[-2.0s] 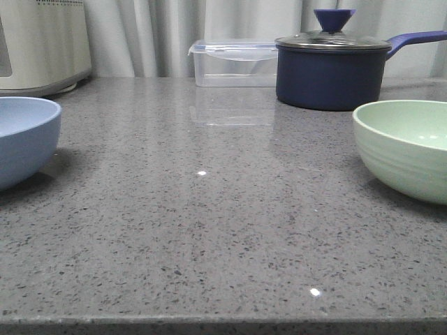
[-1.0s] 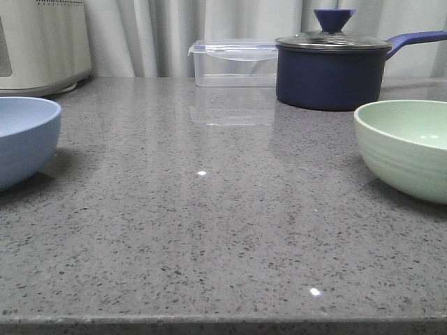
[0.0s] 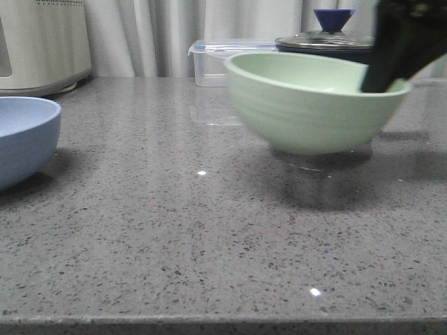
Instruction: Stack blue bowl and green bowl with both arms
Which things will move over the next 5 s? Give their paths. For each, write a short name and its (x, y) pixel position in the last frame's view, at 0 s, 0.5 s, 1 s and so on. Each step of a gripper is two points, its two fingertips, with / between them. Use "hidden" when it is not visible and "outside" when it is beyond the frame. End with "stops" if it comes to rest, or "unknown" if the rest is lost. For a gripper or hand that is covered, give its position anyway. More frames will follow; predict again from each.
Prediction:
green bowl: (317, 103) (230, 133) (194, 145) (194, 145) (194, 145) (194, 145) (194, 145) (192, 145) (190, 144) stops
blue bowl: (10, 142) (10, 142) (10, 142) (10, 142) (10, 142) (10, 142) (10, 142) (10, 142) (10, 142) (10, 142) (20, 136)
right gripper: (367, 95)/(384, 94) (287, 122)/(302, 118) (247, 129)/(271, 128) (285, 86)/(313, 89) (312, 135)/(320, 136) (301, 147)/(310, 148) (282, 167)/(289, 168) (279, 165)/(287, 166) (278, 164)/(285, 164) stops

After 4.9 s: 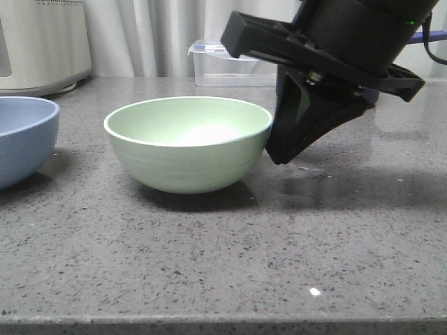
blue bowl: (8, 142) (64, 113) (120, 83) (170, 64) (185, 88) (185, 104) stops
left gripper: outside outside outside (133, 52)/(118, 50) (147, 65)/(130, 63) (155, 66)/(130, 67) outside outside outside outside outside
right gripper: (276, 161)/(284, 162) (276, 161)/(283, 162) (275, 161)/(283, 162) (275, 161)/(283, 162) (275, 161)/(283, 162) (275, 161)/(282, 162) (318, 140)/(325, 141) (389, 106)/(397, 108) (432, 86)/(441, 88) outside outside

